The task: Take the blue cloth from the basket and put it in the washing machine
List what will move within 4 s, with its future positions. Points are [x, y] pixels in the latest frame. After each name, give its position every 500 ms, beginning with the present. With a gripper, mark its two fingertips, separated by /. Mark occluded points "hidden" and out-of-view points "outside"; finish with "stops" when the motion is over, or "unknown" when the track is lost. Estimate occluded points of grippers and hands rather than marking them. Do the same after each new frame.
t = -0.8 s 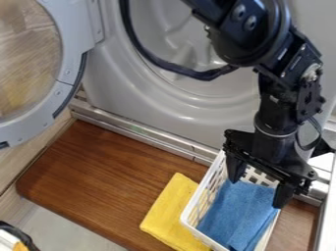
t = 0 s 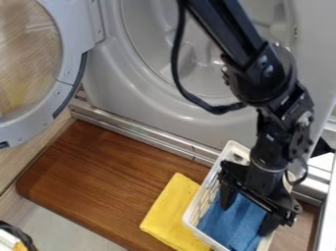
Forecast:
blue cloth: [235, 221] [231, 220] [245, 195] [226, 130] [197, 81] [202, 81] [210, 75] [218, 70] [221, 69]
black robot gripper: [224, 209]/[262, 235] [230, 217]/[249, 230] [244, 180]/[256, 188] [223, 107]/[233, 113] [190, 62]/[201, 66] [192, 65]/[200, 69] [201, 56]/[209, 60] [208, 51]/[217, 55] [201, 61]/[225, 71]

